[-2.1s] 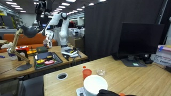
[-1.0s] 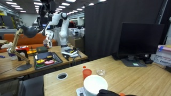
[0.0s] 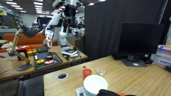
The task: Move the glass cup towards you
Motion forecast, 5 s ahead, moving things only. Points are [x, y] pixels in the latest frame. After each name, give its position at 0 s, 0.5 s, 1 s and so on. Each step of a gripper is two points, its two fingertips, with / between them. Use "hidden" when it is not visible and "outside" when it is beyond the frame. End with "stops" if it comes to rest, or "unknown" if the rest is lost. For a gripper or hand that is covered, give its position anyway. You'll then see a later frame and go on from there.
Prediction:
gripper: [70, 33]/[65, 33] [76, 37]/[72, 36] [90, 44]/[87, 41] [90, 44]/[88, 42] [94, 47]/[92, 44] [101, 51]/[100, 48] [101, 51]/[100, 48] [101, 53]/[101, 50] [102, 61]/[102, 57] [101, 65]/[102, 61] [101, 67]/[101, 64]

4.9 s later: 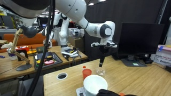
clear glass cup: [101, 70] [101, 70] [101, 70] [100, 70] [101, 68] [101, 61] [98, 55] [95, 54] [94, 55] [90, 58] [83, 58]
gripper: [101, 67]/[101, 63] [100, 69]/[101, 67] [100, 69]/[100, 68] [100, 69]/[100, 68] [101, 66]/[101, 66] [102, 60]/[102, 60] [99, 54]/[99, 54] [96, 52]/[96, 52] [95, 53]/[95, 53] [92, 56]/[92, 56] [85, 56]/[85, 55]

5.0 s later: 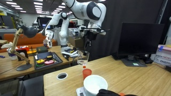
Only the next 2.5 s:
clear glass cup: [83, 58] [83, 58] [77, 62] [70, 67] [67, 73] [69, 77]
gripper: [85, 56]/[85, 55] [84, 56]/[84, 56] [79, 60]/[79, 60] [71, 65]/[71, 65] [70, 72]/[70, 71] [71, 72]/[71, 72]

